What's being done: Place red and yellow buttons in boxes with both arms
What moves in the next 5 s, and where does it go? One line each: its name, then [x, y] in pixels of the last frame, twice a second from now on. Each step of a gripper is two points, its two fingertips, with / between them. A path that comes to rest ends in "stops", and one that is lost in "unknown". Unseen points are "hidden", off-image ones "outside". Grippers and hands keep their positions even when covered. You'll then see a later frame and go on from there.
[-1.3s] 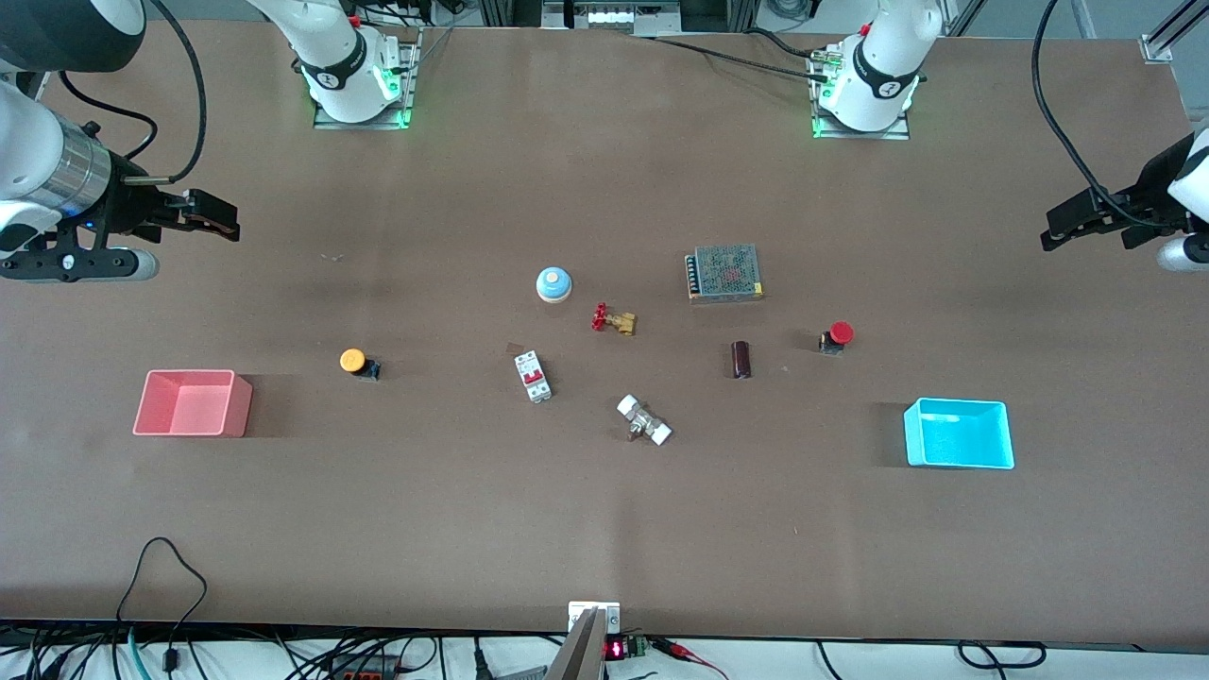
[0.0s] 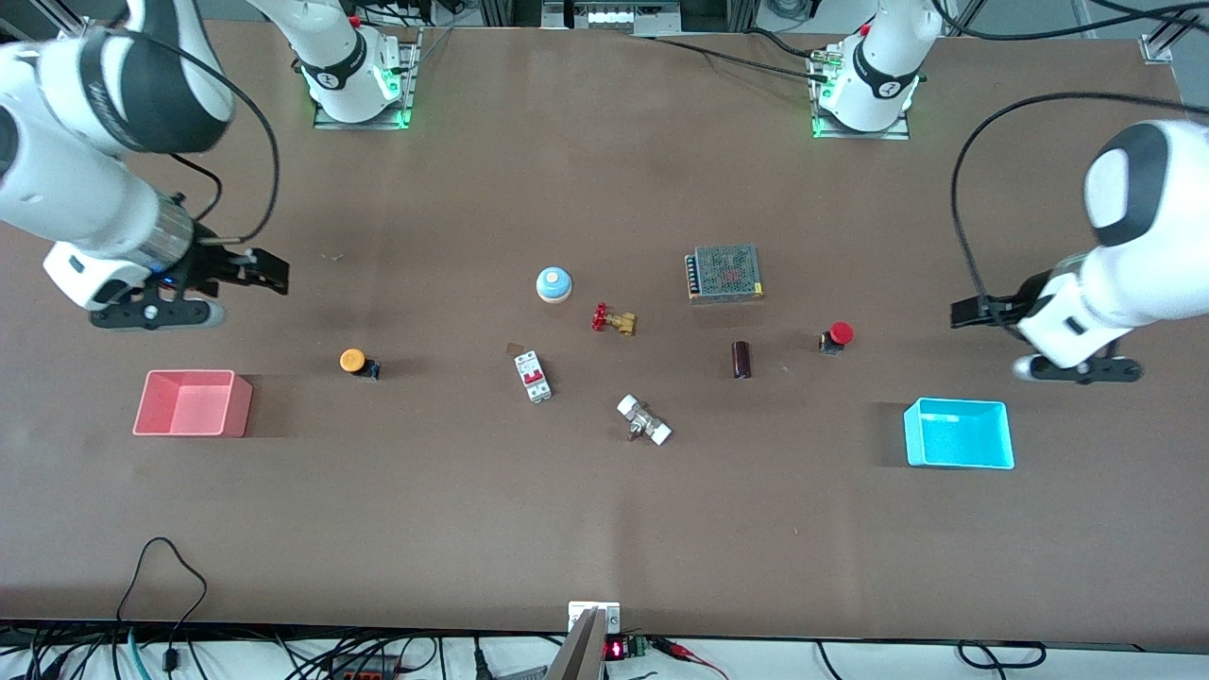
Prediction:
yellow push button: [359, 363] [359, 363] [359, 363] [359, 363] [359, 363] [359, 363] [357, 363] [345, 366] [321, 367] [232, 359] [158, 370]
red push button: [835, 336] [835, 336] [835, 336] [835, 336] [835, 336] [835, 336] [848, 338] [917, 346] [977, 359] [979, 400] [975, 419]
robot's left gripper: [955, 321]/[1017, 323] [882, 332]/[937, 338] [831, 341]/[882, 349] [819, 336]/[867, 344] [812, 332]/[860, 334] [809, 337]/[855, 338] [815, 337]/[843, 338] [836, 341]/[859, 342] [964, 360]/[991, 358] [957, 405]/[983, 404] [955, 422]/[980, 422]
robot's right gripper: [216, 291]/[281, 288] [279, 333]/[336, 330] [309, 357]/[363, 353] [314, 360]/[367, 355] [322, 360]/[373, 356] [327, 361]/[376, 358] [342, 362]/[366, 360] [342, 365]/[364, 363] [308, 365]/[333, 363] [213, 359]/[240, 355] [142, 367]/[170, 364]

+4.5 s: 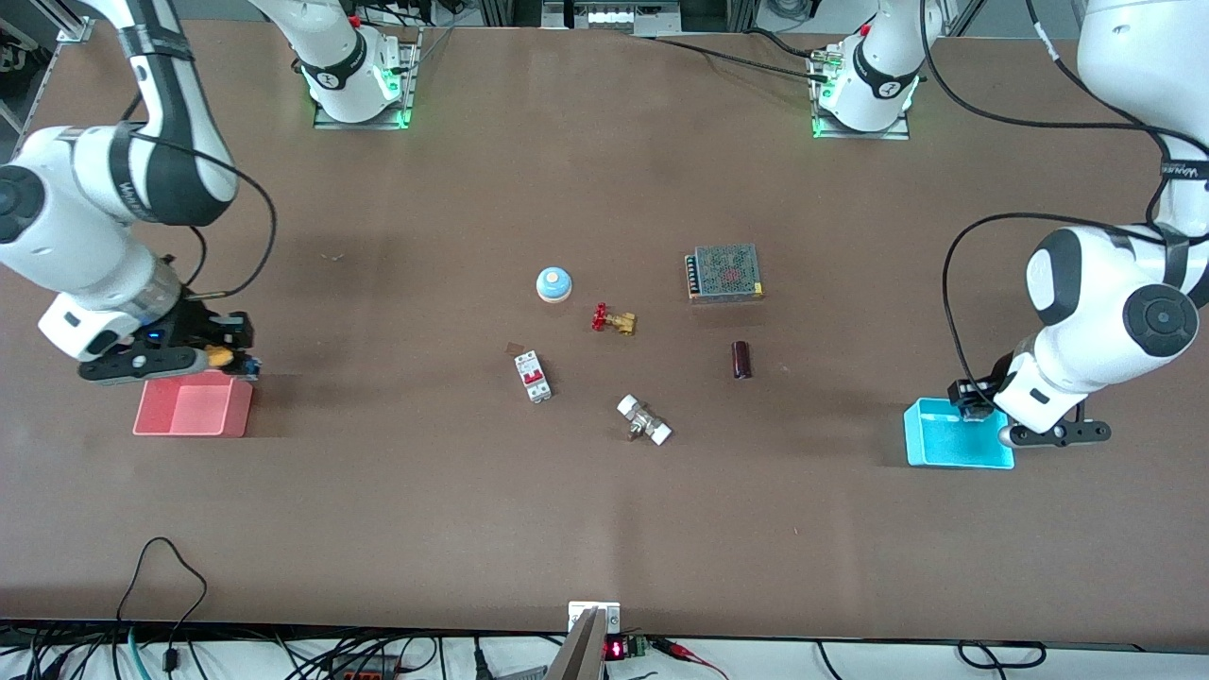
yellow push button: [230, 359] [156, 370] [169, 391] [174, 400] [181, 399] [189, 398] stops
red push button: [979, 400] [975, 419] [965, 421] [960, 423] stops
robot's left gripper: [957, 406]/[983, 405] [955, 422]/[979, 422] [943, 420]/[966, 420] [942, 425]/[966, 425] [935, 427]/[972, 428] [936, 432]/[988, 432] [987, 427]/[1049, 427] [1019, 353]/[1092, 349] [1053, 289]/[1129, 280] [1068, 284]/[1142, 273] [1063, 263]/[1138, 257]
robot's right gripper: [211, 359]/[238, 355] [141, 368]/[170, 364] [153, 393]/[180, 389] [157, 400]/[184, 398] [169, 400]/[195, 398] [180, 398]/[205, 396] [178, 398]/[209, 395] [165, 400]/[217, 395] [126, 385]/[187, 376] [151, 285]/[221, 276] [148, 264]/[220, 259]

